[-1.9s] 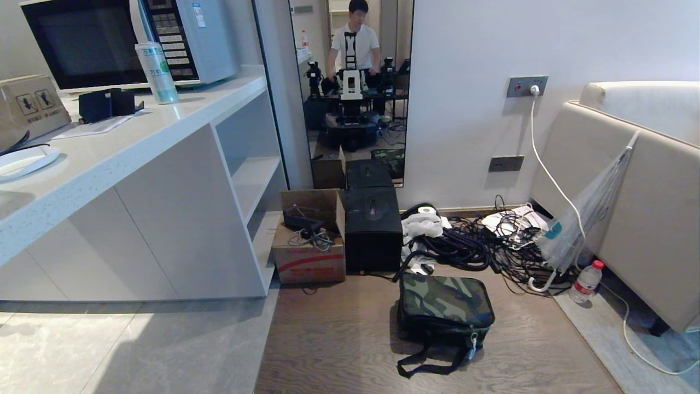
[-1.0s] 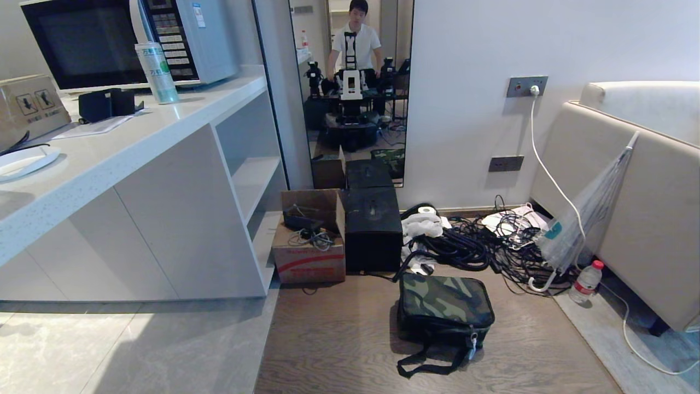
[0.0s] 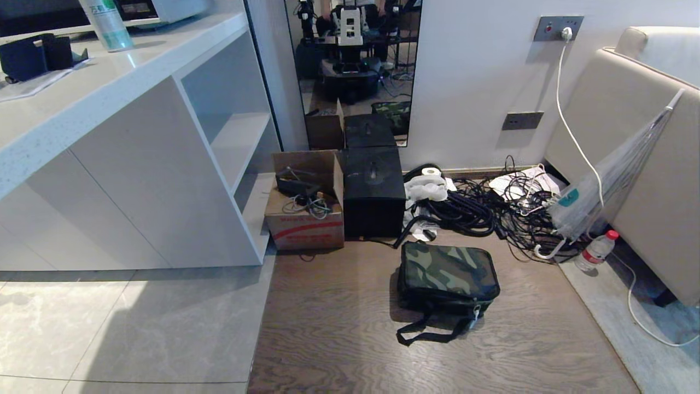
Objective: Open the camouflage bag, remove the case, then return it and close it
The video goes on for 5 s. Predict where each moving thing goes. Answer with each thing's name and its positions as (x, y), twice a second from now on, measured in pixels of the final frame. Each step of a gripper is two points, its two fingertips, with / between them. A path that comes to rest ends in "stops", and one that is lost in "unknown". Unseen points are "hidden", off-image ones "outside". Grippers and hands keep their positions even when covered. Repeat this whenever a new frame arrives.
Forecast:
camouflage bag: (448, 280) (452, 263) (455, 246) (459, 230) (465, 216) (473, 197) (482, 180) (495, 161) (501, 153) (502, 155) (503, 159)

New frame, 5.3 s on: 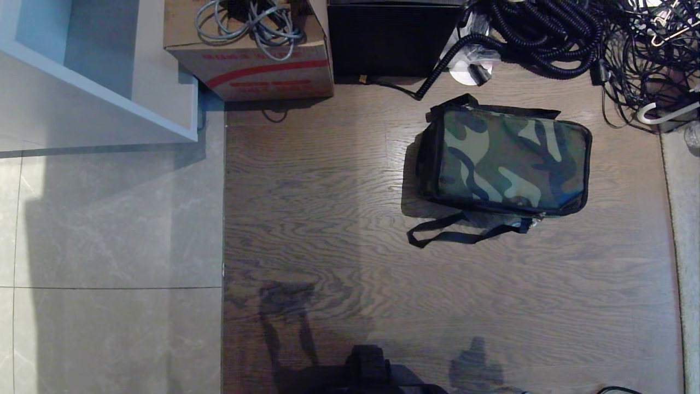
robot's right gripper: outside outside outside outside outside (598, 289)/(599, 289) (576, 307)/(577, 307) (555, 291)/(556, 291) (555, 246)/(559, 245) (536, 243)/(566, 237) (519, 235)/(558, 229)

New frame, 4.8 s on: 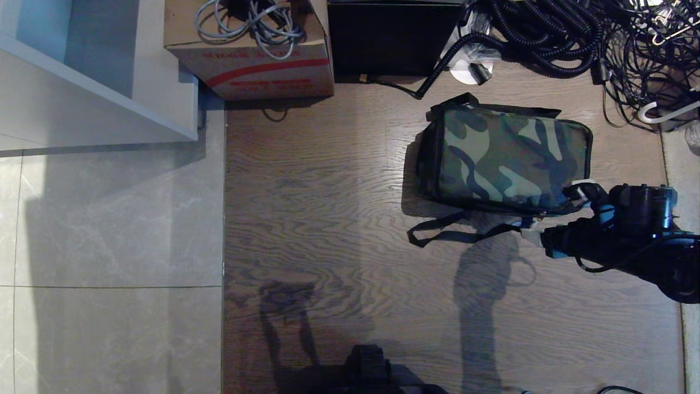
robot's right gripper: (524, 235)/(560, 229) (518, 228)/(558, 229) (523, 225)/(566, 230) (524, 221)/(558, 225) (541, 222)/(542, 222) (535, 242)/(537, 242) (515, 254)/(516, 254) (549, 257)/(550, 257) (582, 234)/(584, 234) (603, 234)/(605, 234) (614, 229)/(616, 229)

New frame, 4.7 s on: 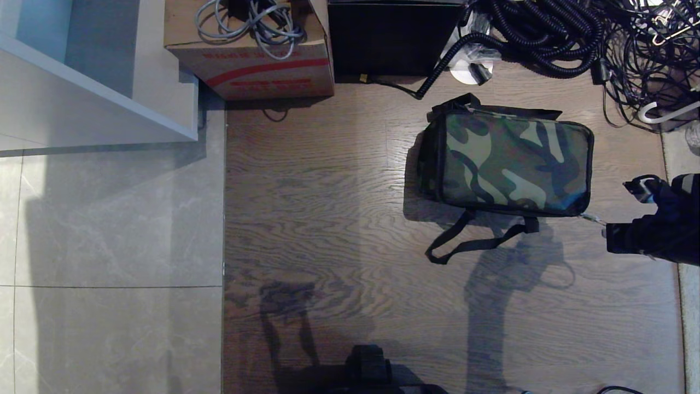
camouflage bag: (506, 162) (505, 160) (504, 159) (503, 160) (498, 160) (489, 160) (479, 160) (476, 160) stops
robot's right gripper: (612, 235)/(614, 235) (613, 220)/(614, 220) (599, 192)/(600, 192) (585, 188)/(586, 189) (552, 198)/(553, 198) (515, 223)/(517, 224) (555, 216)/(556, 216) (565, 199)/(566, 200) (570, 172)/(572, 172) (577, 154)/(578, 154) (577, 151)/(589, 152)

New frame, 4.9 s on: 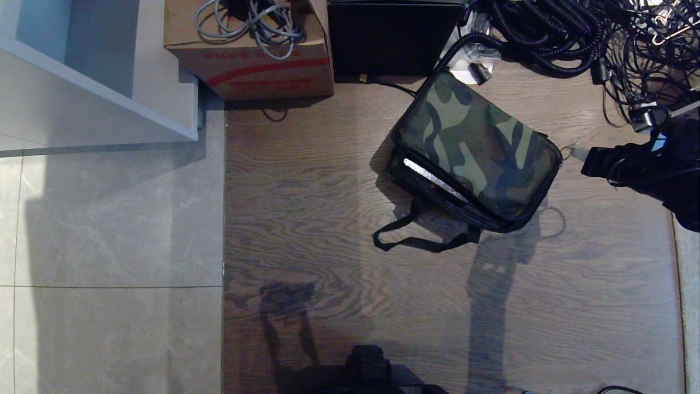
camouflage bag: (475, 156) (475, 156) (475, 156) (475, 156) (475, 156) (474, 156) (472, 154) (471, 153) (475, 153) (483, 140) (490, 122)
robot's right gripper: (579, 150)/(587, 151) (574, 163)/(605, 167) (555, 183)/(581, 205) (518, 194)/(542, 221) (507, 196)/(531, 226) (497, 191)/(519, 220) (496, 187)/(511, 207) (511, 192)/(511, 193) (552, 161)/(553, 162) (590, 114)/(590, 115) (600, 92)/(613, 107)

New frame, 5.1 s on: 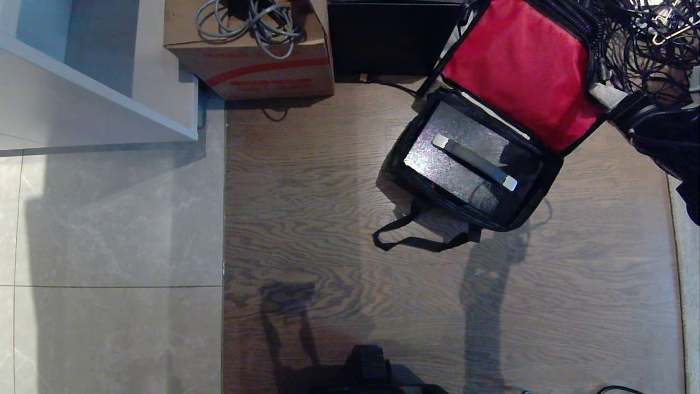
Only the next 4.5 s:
camouflage bag: (491, 121) (475, 149) stops
robot's right gripper: (603, 87)/(618, 104) (614, 95)/(640, 113) (626, 188)/(627, 188) (654, 330)/(655, 330) outside outside stops

